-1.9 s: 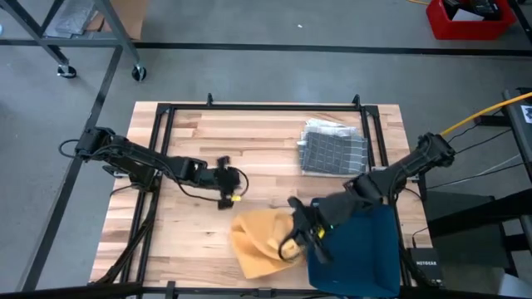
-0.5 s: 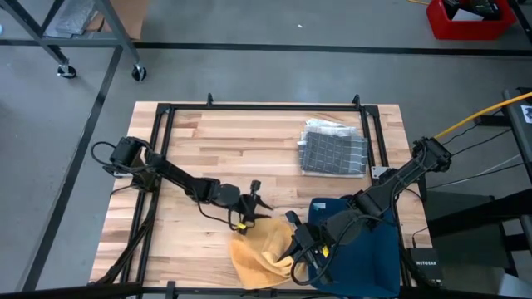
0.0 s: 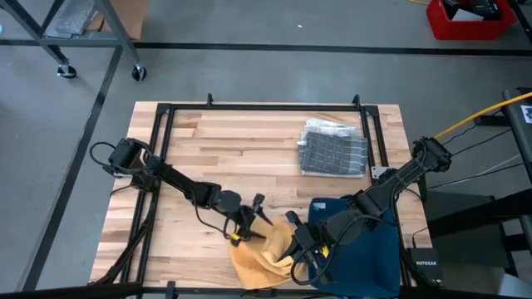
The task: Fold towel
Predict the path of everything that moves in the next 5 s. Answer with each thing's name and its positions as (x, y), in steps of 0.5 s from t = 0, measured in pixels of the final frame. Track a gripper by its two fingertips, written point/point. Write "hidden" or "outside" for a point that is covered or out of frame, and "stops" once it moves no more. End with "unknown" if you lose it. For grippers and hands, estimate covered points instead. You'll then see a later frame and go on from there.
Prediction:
orange towel: (263, 252) (263, 253) (263, 251) (257, 234) (246, 189) (236, 123) (234, 86) (242, 73) (244, 66) (237, 66) (233, 66)
robot's left gripper: (273, 225)/(267, 236) (277, 235)/(271, 244) (276, 229)/(276, 230) (254, 197)/(254, 197) (215, 136)/(215, 136) (168, 71)/(168, 71) (165, 27)/(165, 27) outside outside outside (157, 3)/(157, 3)
robot's right gripper: (278, 266)/(278, 266) (277, 265)/(277, 264) (278, 264)/(278, 264) (271, 246)/(271, 246) (269, 156)/(269, 156) (278, 68)/(278, 68) (292, 24)/(292, 24) outside outside outside (294, 0)/(294, 0)

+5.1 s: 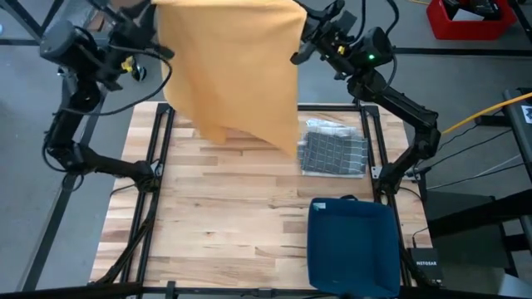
orange towel: (232, 66) (237, 71) (231, 76) (225, 81) (224, 100) (229, 138) (234, 176) (237, 198) (237, 197) (238, 195) (240, 179)
robot's left gripper: outside outside outside (155, 11)/(155, 11) (155, 48)/(155, 48) (170, 119)/(170, 119) (170, 165)/(170, 165) (172, 210)/(172, 210) (155, 252)/(155, 252) (185, 169)/(185, 169) (186, 129)/(186, 129)
robot's right gripper: outside outside outside (278, 16)/(278, 16) (268, 69)/(268, 69) (263, 134)/(263, 134) (273, 196)/(273, 196) (280, 248)/(280, 247) (288, 272)/(288, 272) (279, 193)/(279, 193) (285, 153)/(285, 153)

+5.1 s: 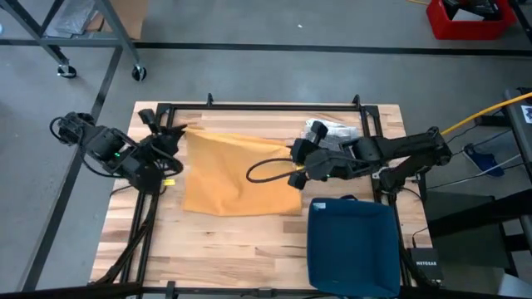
orange towel: (241, 174) (242, 170) (242, 169) (242, 173) (241, 184) (241, 192) (242, 197) (242, 198) (242, 196) (241, 192) (241, 191)
robot's left gripper: (187, 127)/(187, 127) (187, 119)/(187, 119) (188, 119)/(188, 119) (192, 121)/(192, 121) (198, 176)/(198, 176) (190, 216)/(190, 216) (186, 227)/(186, 227) (189, 231)/(189, 231) (200, 196)/(200, 196) (202, 181)/(202, 181) (197, 170)/(197, 176)
robot's right gripper: (285, 149)/(285, 149) (287, 131)/(287, 131) (288, 124)/(288, 124) (290, 124)/(290, 124) (293, 168)/(293, 168) (293, 213)/(293, 213) (293, 227)/(293, 227) (297, 231)/(297, 231) (297, 204)/(297, 204) (295, 181)/(295, 181) (310, 180)/(310, 174)

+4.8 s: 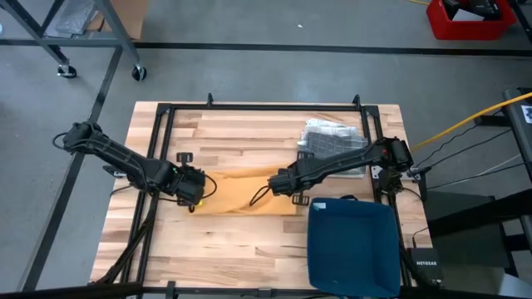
robot's left gripper: (195, 175)/(195, 178) (194, 164)/(195, 168) (196, 174)/(197, 177) (193, 188)/(196, 196) (200, 187)/(202, 196) (198, 184)/(199, 194) (197, 181)/(197, 182) (188, 177)/(189, 178) (180, 171)/(181, 173) (189, 172)/(189, 172) (182, 163)/(183, 166)
robot's right gripper: (303, 178)/(304, 176) (315, 180)/(316, 174) (292, 187)/(294, 180) (277, 195)/(279, 188) (276, 202)/(278, 196) (276, 204)/(278, 197) (276, 207)/(278, 200) (290, 208)/(291, 202) (292, 205)/(294, 198) (287, 205)/(288, 198) (285, 206)/(287, 199)

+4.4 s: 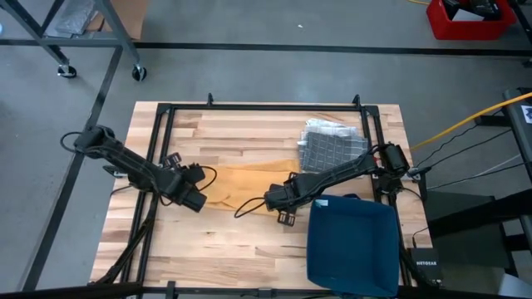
robot's left gripper: (187, 172)/(188, 172) (183, 164)/(184, 166) (179, 162)/(183, 167) (198, 188)/(199, 191) (202, 196)/(202, 200) (195, 200)/(195, 203) stops
robot's right gripper: (287, 204)/(289, 198) (285, 206)/(287, 199) (285, 209)/(287, 202) (287, 214)/(289, 208) (286, 194)/(291, 189) (298, 183)/(303, 178) (296, 186)/(301, 182) (282, 183)/(287, 180) (282, 181)/(287, 177) (286, 178)/(287, 177) (294, 166)/(294, 166)

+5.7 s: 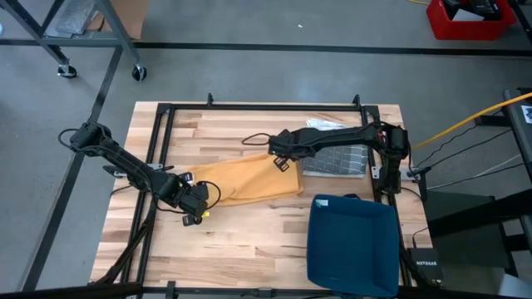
robot's left gripper: (196, 200)/(197, 203) (196, 200)/(197, 204) (195, 203)/(196, 206) (194, 199)/(195, 202) (183, 199)/(183, 199) (169, 197)/(169, 198) (170, 199)/(170, 199) (180, 208)/(180, 208) (207, 208)/(207, 208) (212, 203)/(212, 203) (205, 194)/(205, 194)
robot's right gripper: (294, 150)/(295, 150) (295, 158)/(297, 156) (279, 159)/(282, 156) (271, 180)/(273, 176) (275, 190)/(278, 186) (286, 193)/(289, 189) (284, 188)/(286, 184) (282, 194)/(285, 190) (281, 166)/(284, 163) (276, 159)/(279, 155) (275, 180)/(277, 177)

